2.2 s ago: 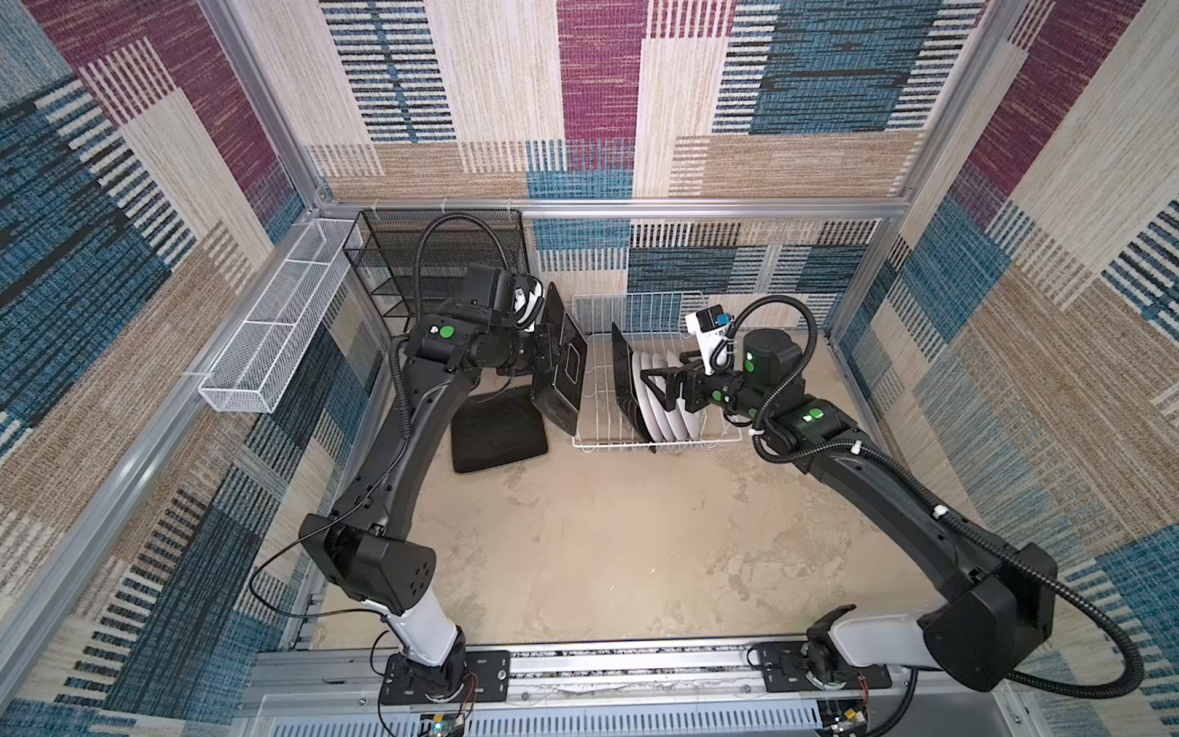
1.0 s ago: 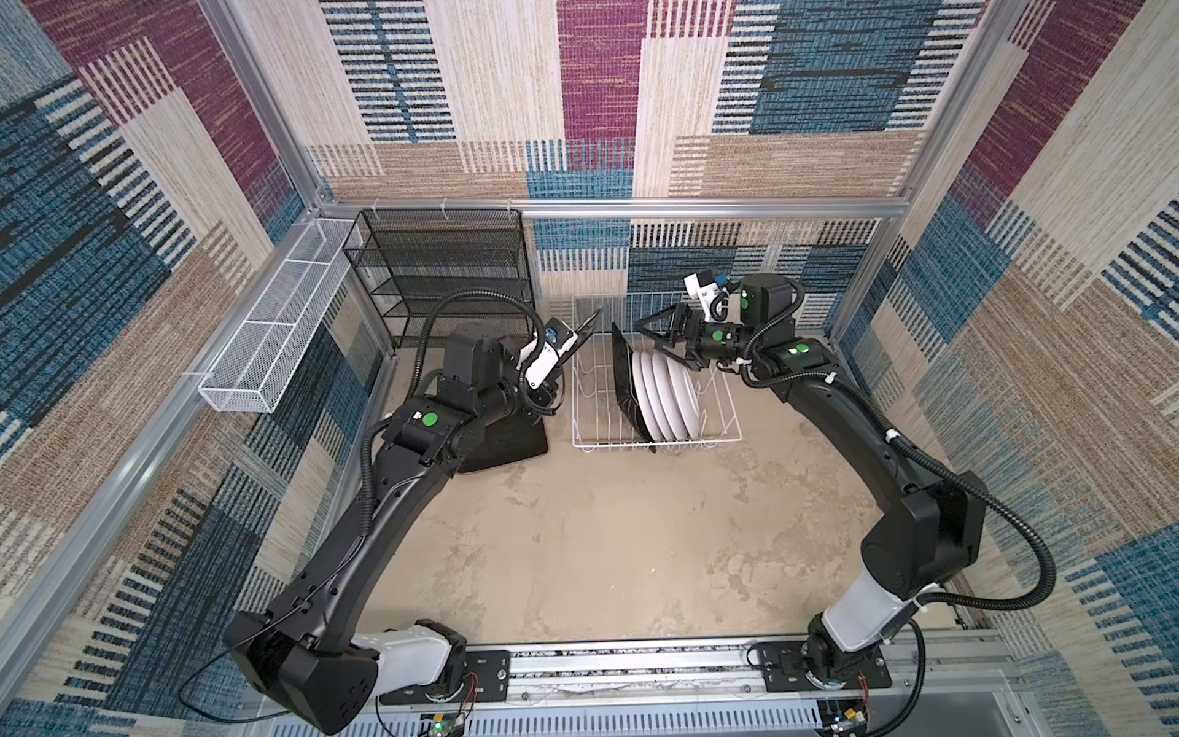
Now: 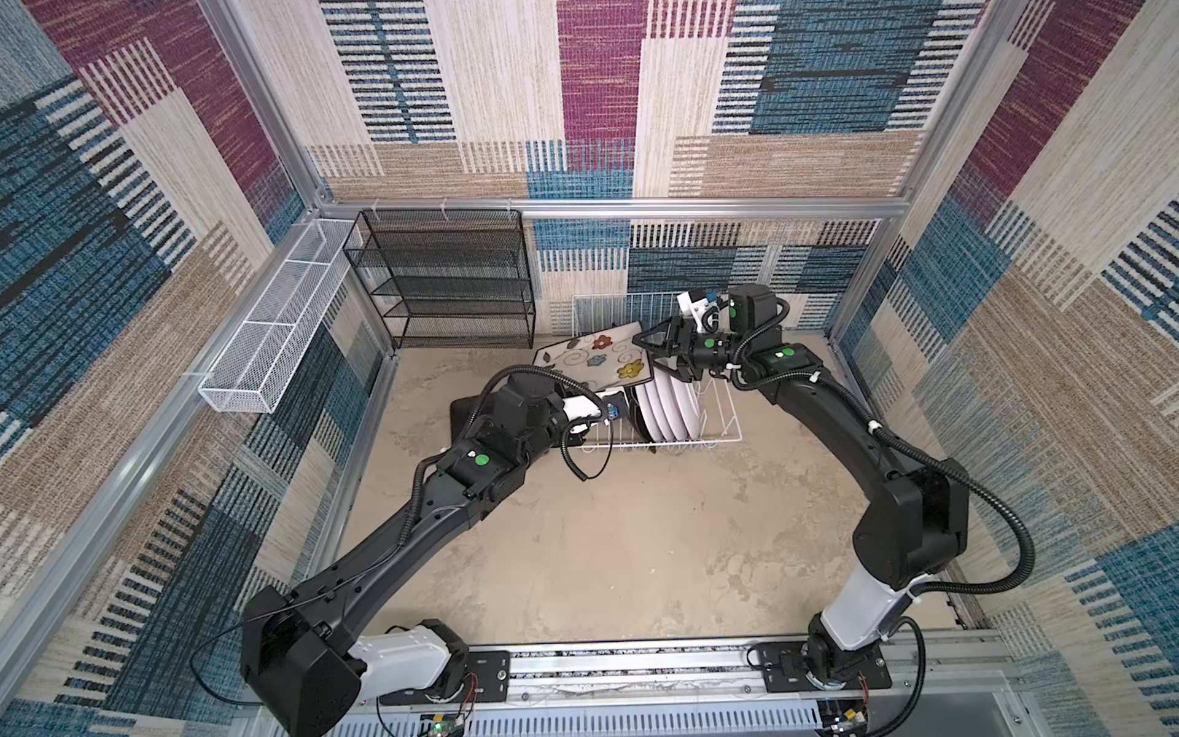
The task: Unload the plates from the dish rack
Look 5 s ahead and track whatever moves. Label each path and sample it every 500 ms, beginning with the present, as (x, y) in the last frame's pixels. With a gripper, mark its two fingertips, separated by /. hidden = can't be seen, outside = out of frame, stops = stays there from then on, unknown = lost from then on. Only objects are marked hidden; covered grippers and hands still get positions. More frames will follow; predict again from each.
square floral plate: (593, 361) (601, 365) (602, 368) (602, 363) (607, 341) (625, 309) (628, 320) (627, 328) (626, 337) stops
robot's left gripper: (584, 384)/(586, 390) (593, 385)/(594, 392) (594, 388)/(595, 394) (594, 381)/(596, 399) (589, 360)/(601, 400) (570, 345)/(600, 386) (527, 321)/(565, 333) (544, 332)/(570, 320) (564, 345)/(584, 329) (575, 353)/(589, 338) (587, 357)/(597, 345)
robot's right gripper: (633, 340)/(646, 359) (629, 353)/(636, 365) (633, 369)/(636, 374) (633, 364)/(636, 369) (641, 331)/(643, 335) (660, 307)/(662, 312) (663, 320)/(665, 324) (664, 329)/(666, 333) (661, 336)/(663, 340) stops

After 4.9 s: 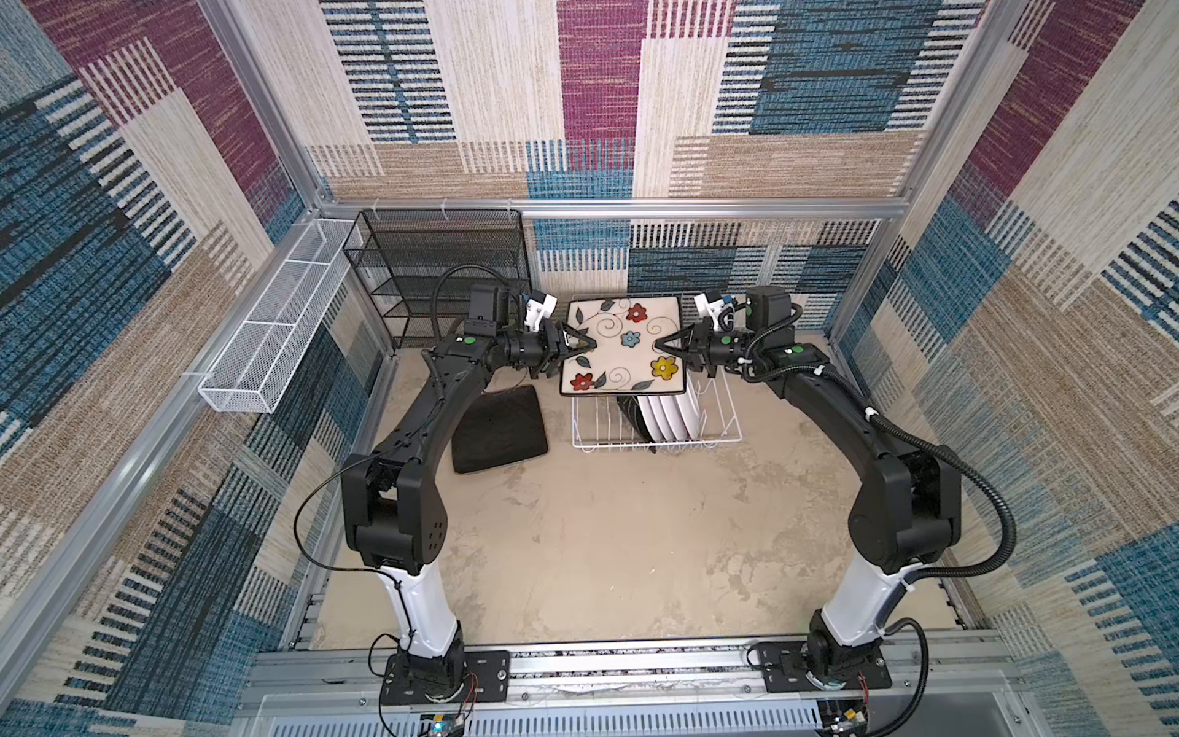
square floral plate: (623, 346) (623, 344) (624, 344) (621, 343) (601, 340) (557, 342) (513, 360) (497, 384) (497, 402) (492, 415) (492, 415)
robot's left gripper: (586, 357)/(597, 345) (592, 360)/(598, 352) (595, 357)/(596, 354) (594, 351)/(596, 348) (570, 347)/(573, 345) (527, 351)/(531, 349) (483, 373)/(487, 369) (471, 398)/(475, 394) (473, 411)/(476, 407) (469, 423)/(472, 419) (469, 422)/(472, 419)
robot's right gripper: (656, 343)/(658, 347) (652, 343)/(653, 348) (651, 344)/(653, 348) (657, 325)/(665, 339) (685, 312)/(718, 316) (647, 343)/(685, 322) (620, 368)/(653, 337) (612, 377)/(644, 344) stops

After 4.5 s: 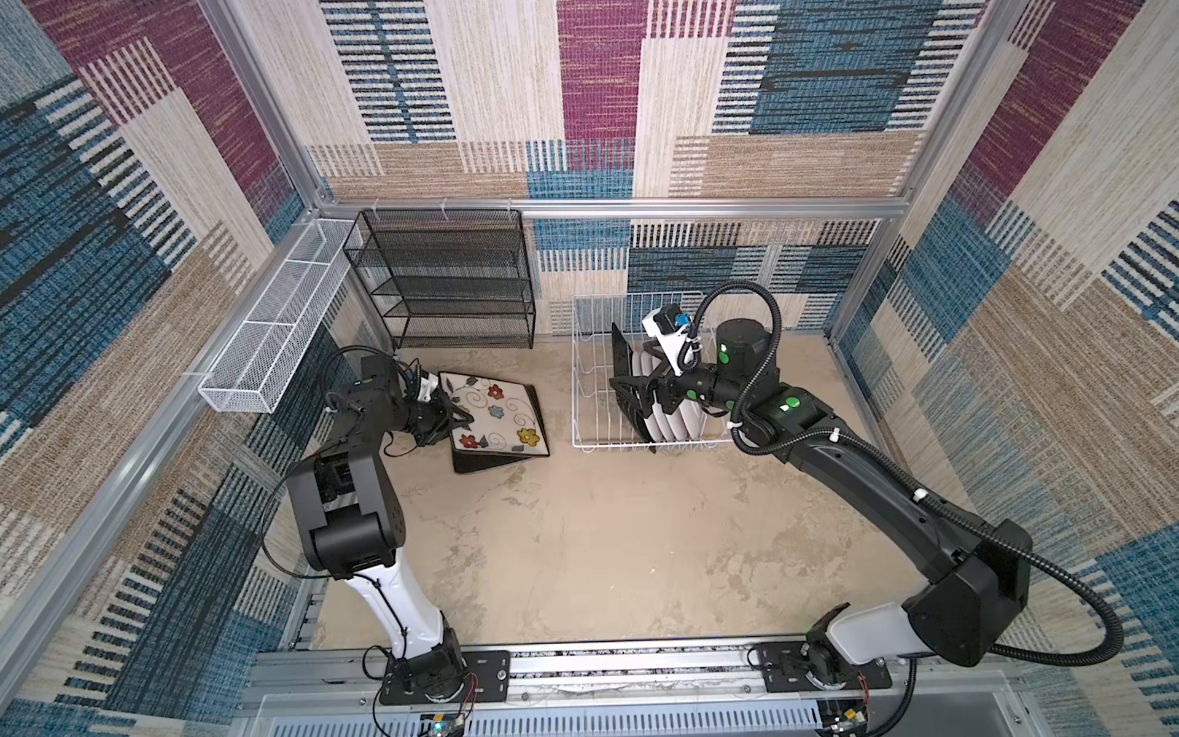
robot's left gripper: (469, 423)/(472, 419) (469, 422)/(472, 419) (469, 426)/(472, 422) (462, 436)/(468, 429) (456, 443)/(465, 434) (450, 441)/(459, 431) (449, 436)/(457, 426) (446, 433)/(460, 419) (464, 428)/(482, 414) (487, 389)/(511, 379) (536, 376)/(562, 367)
robot's right gripper: (611, 381)/(643, 348) (611, 381)/(643, 347) (611, 381)/(643, 347) (611, 381)/(643, 347) (611, 383)/(643, 350) (611, 385)/(643, 352) (611, 385)/(643, 352) (611, 386)/(643, 353) (613, 387)/(646, 354) (633, 363)/(676, 339) (641, 365)/(685, 350)

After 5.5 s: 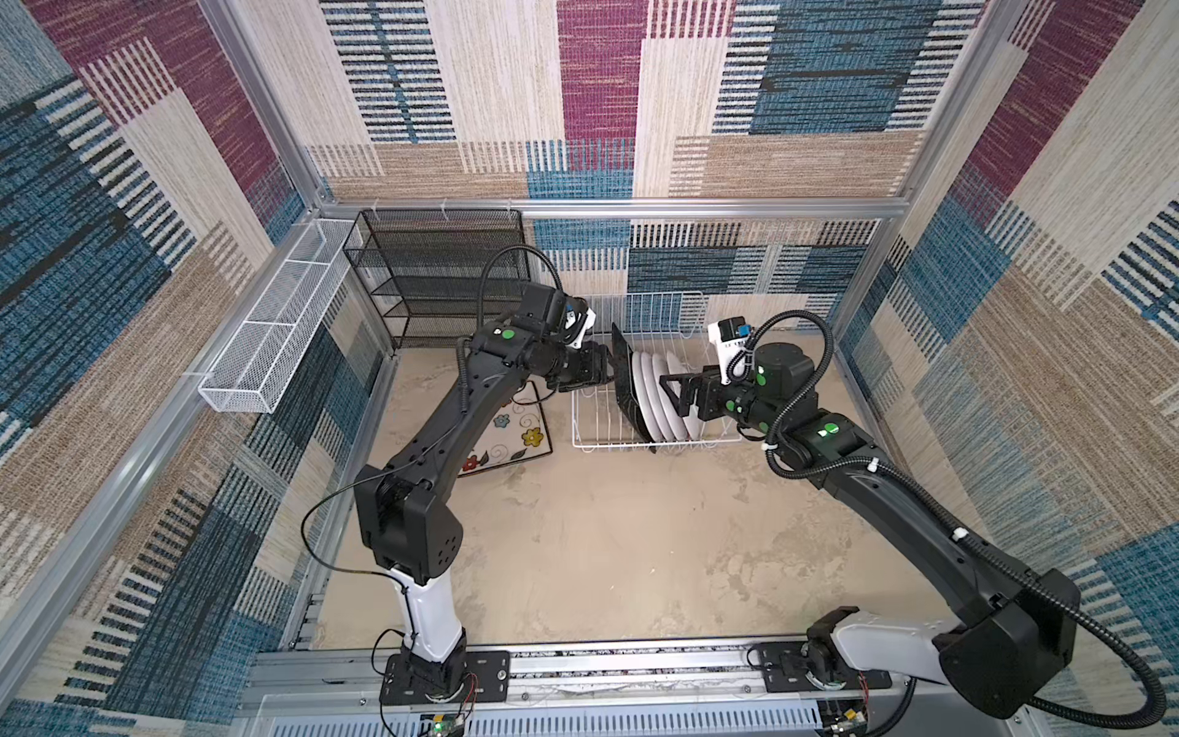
square floral plate: (630, 385) (630, 385) (630, 385) (630, 385) (627, 383) (623, 375) (618, 372) (612, 369) (604, 363) (590, 349) (586, 343)
robot's left gripper: (596, 379)/(620, 374) (620, 380)/(634, 377) (627, 382)/(634, 380) (629, 383)/(634, 381) (628, 379)/(632, 377) (624, 370)/(629, 368) (621, 361)/(625, 359) (611, 358)/(615, 356) (600, 355)/(604, 353) (586, 343)/(591, 343) (575, 355)/(579, 357)
robot's right gripper: (662, 379)/(703, 370) (676, 381)/(717, 375) (676, 379)/(718, 373) (676, 378)/(718, 371) (676, 373)/(719, 367) (677, 372)/(719, 366) (676, 370)/(718, 363) (673, 369)/(714, 363) (672, 365)/(712, 360) (667, 351)/(705, 349) (673, 329)/(699, 342)

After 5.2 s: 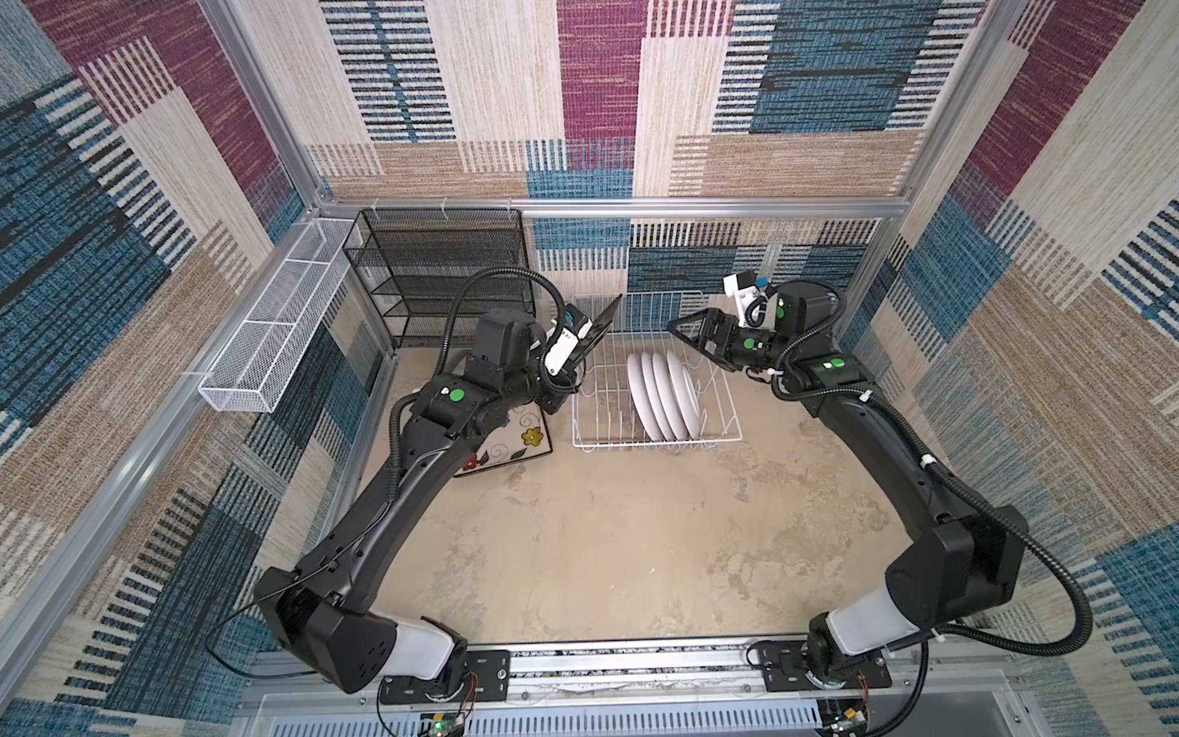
square floral plate: (584, 341) (596, 350) (609, 359) (620, 364) (622, 363) (619, 363) (621, 349) (634, 331) (644, 334) (639, 339) (635, 343)
robot's left gripper: (569, 362)/(573, 366) (577, 374)/(580, 379) (589, 383)/(590, 388) (605, 393)/(606, 398) (608, 391)/(608, 396) (606, 391)/(607, 399) (602, 370)/(612, 409) (574, 348)/(611, 387) (527, 316)/(570, 323) (534, 352)/(563, 338) (565, 367)/(585, 348)
robot's right gripper: (669, 326)/(691, 342) (659, 327)/(676, 345) (655, 337)/(668, 355) (647, 353)/(658, 367) (646, 361)/(652, 369) (648, 363)/(649, 366) (652, 345)/(654, 349) (664, 325)/(666, 329) (679, 340)/(681, 344) (673, 339)/(675, 342) (664, 342)/(666, 345)

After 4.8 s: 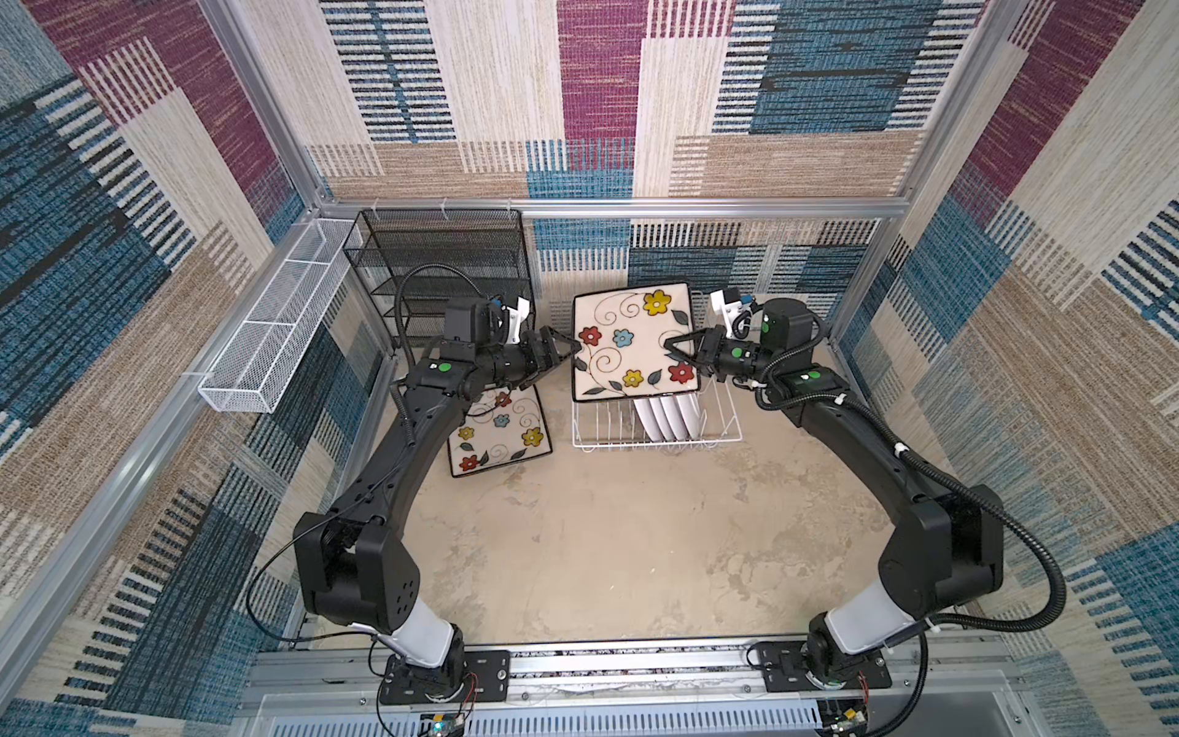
square floral plate: (636, 343) (634, 345) (632, 347) (630, 348) (630, 346) (630, 341) (604, 326) (545, 343) (499, 368) (494, 404) (490, 407)
robot's left gripper: (555, 364)/(579, 346) (574, 363)/(590, 345) (588, 361)/(597, 347) (595, 360)/(599, 354) (597, 355)/(598, 353) (594, 347)/(595, 345) (566, 332)/(569, 330) (512, 349)/(515, 348) (471, 375)/(474, 373) (467, 409)/(470, 407) (465, 414)/(467, 413)
robot's right gripper: (666, 342)/(668, 345) (662, 344)/(664, 347) (659, 346)/(661, 349) (658, 347)/(659, 350) (658, 347)/(660, 351) (668, 318)/(681, 333) (690, 328)/(721, 325) (655, 366)/(693, 338) (638, 378)/(676, 343) (638, 383)/(674, 348) (633, 390)/(667, 355)

